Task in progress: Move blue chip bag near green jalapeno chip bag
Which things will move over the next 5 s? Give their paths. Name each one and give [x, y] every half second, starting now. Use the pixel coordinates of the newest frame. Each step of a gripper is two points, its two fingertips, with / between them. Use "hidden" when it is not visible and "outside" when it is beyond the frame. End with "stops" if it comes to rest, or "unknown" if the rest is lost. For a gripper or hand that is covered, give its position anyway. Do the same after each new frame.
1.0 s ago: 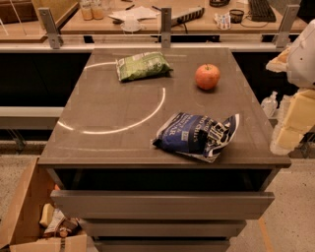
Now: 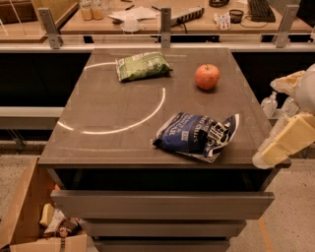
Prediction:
blue chip bag: [195, 136] [195, 136] [195, 136] [195, 136] [195, 136] [194, 137] [194, 125] [193, 107] [192, 91] [191, 87] [187, 74]
robot gripper: [258, 161]/[272, 84] [238, 162]/[267, 90] [230, 156]/[265, 87] [218, 157]/[253, 92] [196, 158]/[230, 99] [189, 147]/[208, 110] [187, 129]/[201, 104] [188, 108]/[202, 89] [188, 90]/[203, 72] [187, 86]/[202, 70] [185, 73]/[198, 59]

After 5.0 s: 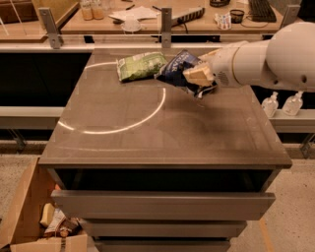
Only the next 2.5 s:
blue chip bag: [187, 74] [177, 59] [170, 56] [173, 66] [180, 74] [180, 74]
red apple: [207, 77] [207, 77] [207, 77] [212, 77] [216, 78] [216, 78]
robot gripper: [185, 73]/[198, 59] [175, 58]/[188, 44] [168, 55]/[181, 42] [163, 62]/[180, 43] [164, 70]/[194, 30] [166, 73]/[206, 20]

